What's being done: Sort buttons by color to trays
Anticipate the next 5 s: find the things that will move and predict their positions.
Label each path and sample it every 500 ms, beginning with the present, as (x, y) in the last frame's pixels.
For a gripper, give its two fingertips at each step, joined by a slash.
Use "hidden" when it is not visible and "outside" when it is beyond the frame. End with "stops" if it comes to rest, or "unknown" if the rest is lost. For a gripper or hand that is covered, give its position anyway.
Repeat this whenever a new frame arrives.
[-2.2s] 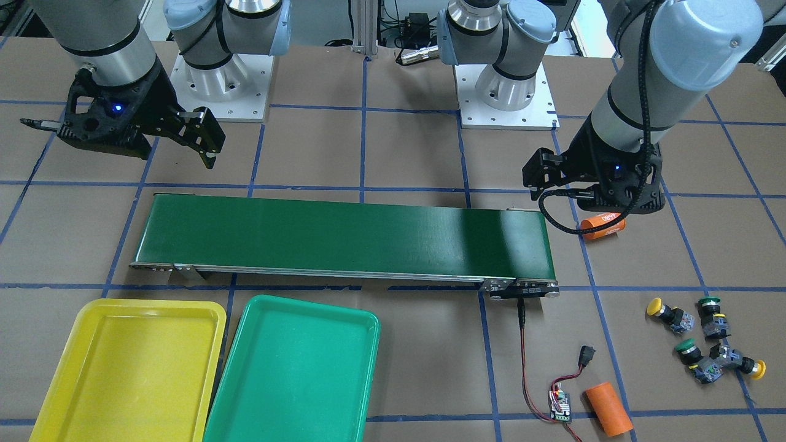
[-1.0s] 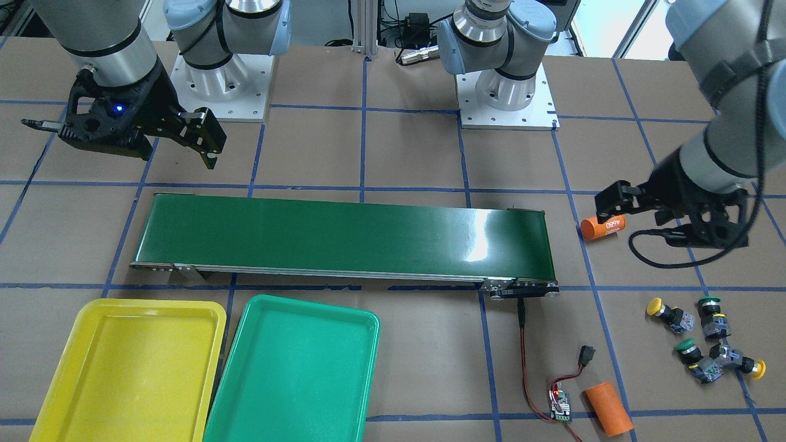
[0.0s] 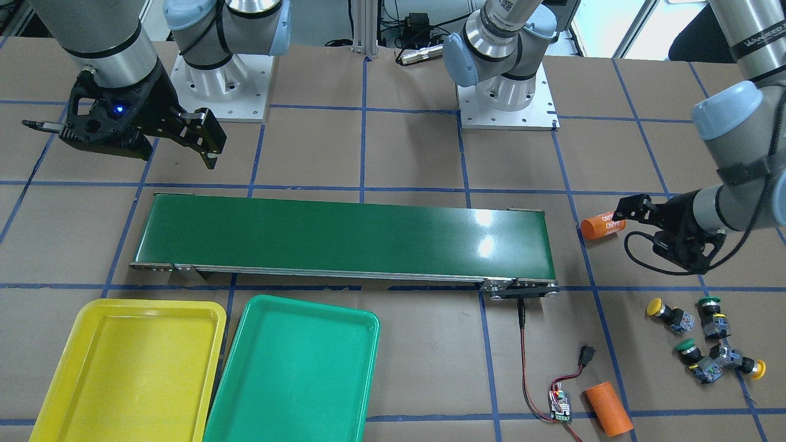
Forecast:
orange cylinder with white lettering: (603, 226) (603, 226) (603, 227) (605, 229) (588, 230) (549, 232) (510, 234) (493, 234) (484, 233) (476, 232) (465, 232)
robot's left gripper: (642, 236)/(607, 213) (624, 237)/(596, 208) (611, 238)/(585, 211) (609, 239)/(593, 224) (584, 244)/(568, 225) (518, 240)/(507, 219) (522, 243)/(501, 208) (584, 245)/(542, 224) (632, 316)/(591, 320) (636, 379)/(597, 389) (630, 404)/(590, 413)

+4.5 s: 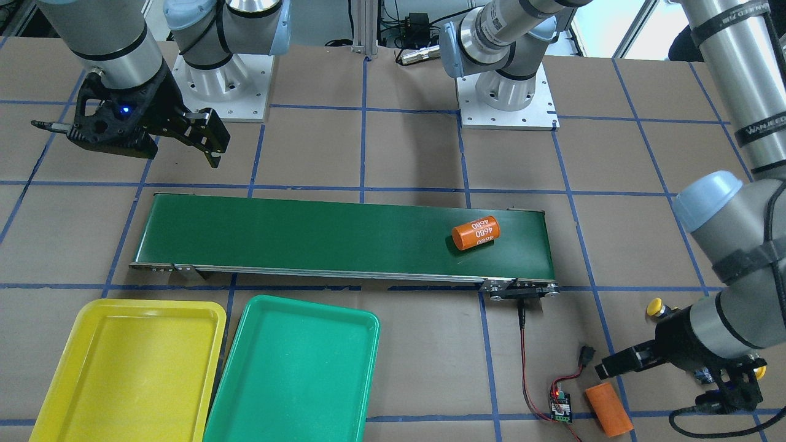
orange cylinder with white lettering: (475, 232) (465, 232) (455, 232) (448, 231) (439, 231) (431, 231) (422, 230) (414, 230) (406, 230) (399, 230) (390, 229)
plain orange cylinder: (608, 409) (608, 409) (607, 397) (606, 364) (586, 300) (552, 233) (534, 231) (517, 229) (509, 230) (502, 232) (494, 232)
robot's left gripper: (635, 380)/(597, 391) (630, 405)/(590, 413) (617, 410)/(590, 415) (616, 390)/(594, 392) (593, 292)/(571, 279) (554, 229)/(537, 209) (529, 234)/(519, 211) (516, 236)/(508, 215) (517, 244)/(505, 217) (587, 247)/(550, 214) (670, 272)/(628, 266)

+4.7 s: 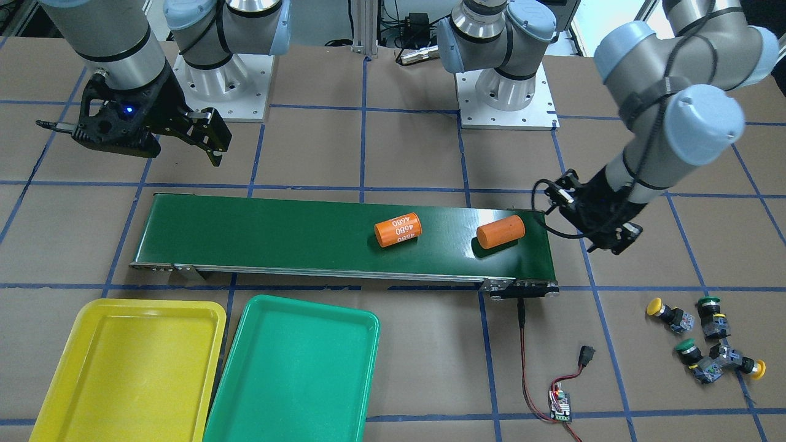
orange cylinder with white lettering: (397, 230) (388, 229) (379, 229) (370, 228) (361, 228) (353, 228) (344, 228) (336, 228) (327, 227) (318, 227) (309, 227)
plain orange cylinder: (500, 232) (491, 232) (482, 231) (473, 231) (464, 231) (456, 231) (447, 231) (439, 231) (431, 232) (423, 232) (414, 232)
yellow-capped push button: (669, 314) (669, 314) (669, 314) (669, 314) (664, 302) (660, 289) (642, 276) (587, 259) (533, 243) (500, 233) (490, 232)
robot's left gripper: (622, 250)/(581, 223) (690, 290)/(648, 289) (714, 317)/(675, 324) (699, 319)/(665, 330) (688, 321)/(658, 332) (678, 312)/(662, 318) (659, 284)/(641, 288) (576, 260)/(555, 256) (522, 248)/(501, 240) (542, 259)/(501, 243) (660, 310)/(613, 305)

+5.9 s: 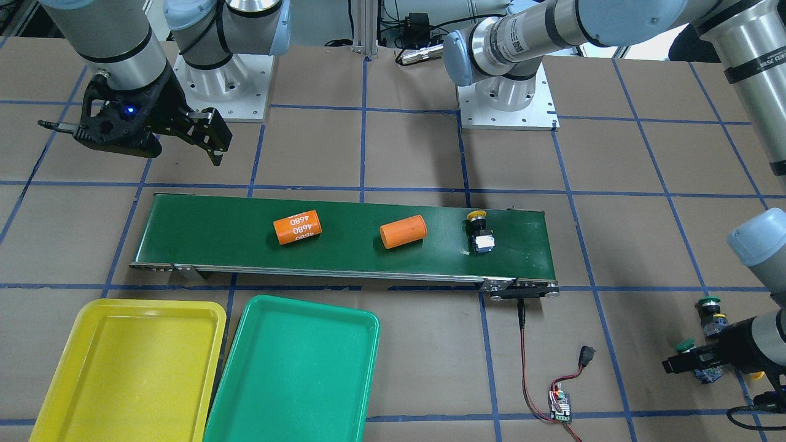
orange cylinder with white lettering: (297, 227) (287, 227) (277, 226) (268, 226) (258, 225) (248, 225) (238, 225) (228, 224) (218, 223) (209, 223) (199, 223)
plain orange cylinder: (403, 231) (393, 230) (384, 230) (375, 230) (365, 230) (356, 230) (346, 229) (337, 229) (327, 228) (318, 228) (308, 227)
yellow-capped push button: (479, 231) (470, 230) (461, 230) (452, 230) (443, 230) (433, 230) (424, 229) (415, 229) (406, 228) (397, 228) (388, 227)
green-capped push button: (698, 361) (696, 361) (694, 360) (690, 357) (681, 344) (672, 332) (645, 310) (562, 260) (504, 228) (494, 232) (483, 236)
robot's left gripper: (705, 357)/(668, 367) (701, 353)/(666, 364) (697, 348)/(663, 359) (696, 345)/(662, 358) (700, 347)/(668, 360) (688, 348)/(675, 353) (652, 301)/(638, 303) (555, 238)/(540, 236) (507, 226)/(493, 224) (525, 237)/(493, 234) (637, 256)/(594, 256)

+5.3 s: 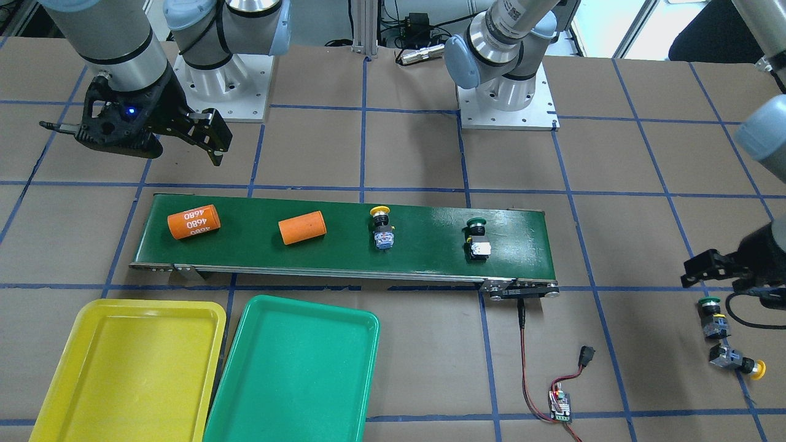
orange cylinder with white lettering: (193, 222) (185, 222) (177, 221) (164, 219) (154, 219) (142, 219) (121, 224) (81, 245) (78, 250) (75, 255) (74, 257)
plain orange cylinder: (302, 227) (294, 228) (286, 228) (274, 227) (265, 227) (255, 226) (246, 226) (236, 226) (226, 227) (217, 228) (208, 228)
yellow-capped push button: (382, 227) (374, 227) (366, 227) (354, 226) (345, 225) (336, 225) (327, 224) (317, 223) (308, 223) (300, 223) (292, 224)
green-capped push button: (476, 238) (469, 238) (462, 238) (450, 237) (441, 237) (432, 237) (423, 237) (414, 236) (405, 236) (396, 236) (388, 235)
green-capped push button: (712, 318) (712, 318) (712, 318) (706, 312) (680, 290) (588, 258) (515, 235) (497, 236) (489, 235) (480, 235) (472, 235)
robot's left gripper: (732, 292)/(685, 286) (749, 334)/(705, 324) (728, 327)/(693, 319) (715, 319)/(701, 315) (679, 288)/(665, 284) (574, 243)/(559, 241) (514, 237)/(500, 235) (516, 239)/(488, 236) (609, 257)/(562, 253) (727, 311)/(681, 316) (781, 343)/(740, 356)
robot's right gripper: (216, 160)/(160, 152) (216, 160)/(160, 151) (217, 160)/(160, 152) (217, 160)/(161, 152) (218, 160)/(161, 152) (217, 160)/(161, 152) (216, 160)/(160, 152) (222, 174)/(167, 166) (276, 217)/(223, 213) (301, 236)/(253, 232) (299, 234)/(254, 230)

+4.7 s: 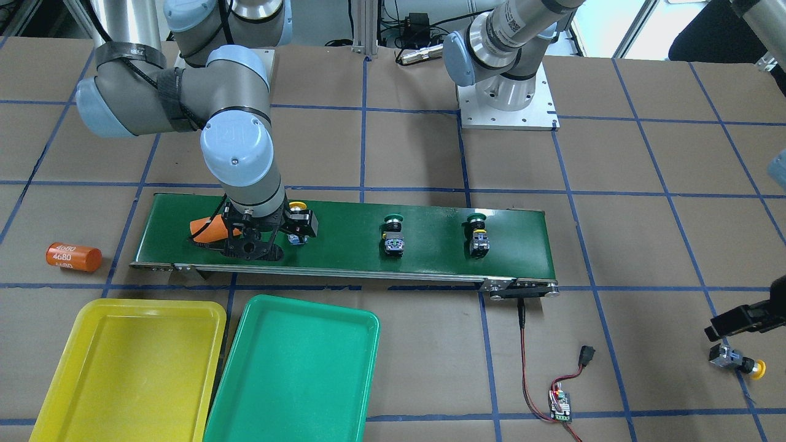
plain orange cylinder: (214, 228) (206, 228) (199, 227) hidden hidden hidden (160, 225) (152, 224) (139, 225) (124, 229) (109, 232)
yellow-capped push button: (297, 223) (290, 225) (280, 227) (253, 241) (226, 255) (195, 271) (120, 323) (112, 333) (111, 340) (114, 345) (117, 350)
green-capped push button: (393, 236) (385, 235) (378, 234) (369, 234) (360, 234) (352, 233) (340, 233) (332, 232) (323, 232) (313, 231) (303, 231)
green-capped push button: (478, 235) (470, 235) (462, 234) (454, 234) (445, 234) (436, 233) (425, 232) (418, 232) (409, 232) (399, 231) (389, 231)
yellow-capped push button: (737, 361) (737, 361) (737, 360) (734, 346) (732, 331) (724, 315) (644, 275) (583, 249) (543, 240) (516, 240) (490, 241)
robot's left gripper: (751, 326)/(706, 333) (781, 355)/(742, 368) (761, 353)/(738, 378) (746, 355)/(729, 384) (718, 344)/(712, 355) (715, 300)/(703, 305) (643, 269)/(629, 268) (571, 237)/(556, 236) (526, 233)/(512, 232) (502, 237)/(484, 237) (534, 240)/(489, 239)
robot's right gripper: (299, 236)/(252, 232) (302, 234)/(256, 229) (303, 230)/(262, 226) (291, 227)/(270, 225) (272, 239)/(250, 236) (200, 284)/(175, 279) (138, 328)/(114, 322) (124, 344)/(101, 337) (125, 349)/(98, 341) (136, 345)/(89, 329) (157, 304)/(104, 292)

